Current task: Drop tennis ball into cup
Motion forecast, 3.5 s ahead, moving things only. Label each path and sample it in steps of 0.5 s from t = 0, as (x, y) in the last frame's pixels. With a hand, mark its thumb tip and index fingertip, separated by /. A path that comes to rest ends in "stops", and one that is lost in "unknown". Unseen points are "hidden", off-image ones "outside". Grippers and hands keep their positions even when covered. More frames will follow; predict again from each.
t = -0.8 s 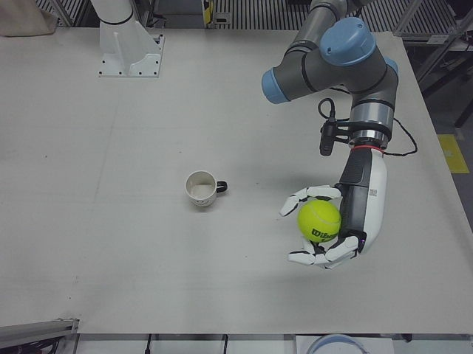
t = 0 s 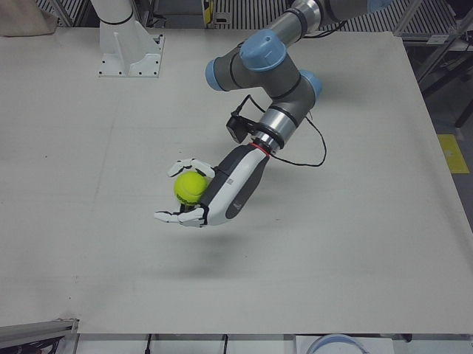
yellow-green tennis ball: (191, 188) (187, 181) (182, 174) (181, 169) (185, 169) (191, 175) (196, 181) (200, 184)
white five-fingered robot hand: (169, 175)/(155, 215) (166, 165)/(153, 213) (163, 154)/(151, 211) (162, 147)/(153, 212) (167, 145)/(160, 219) (164, 142)/(161, 226) (161, 138)/(162, 233) (160, 136)/(163, 237)

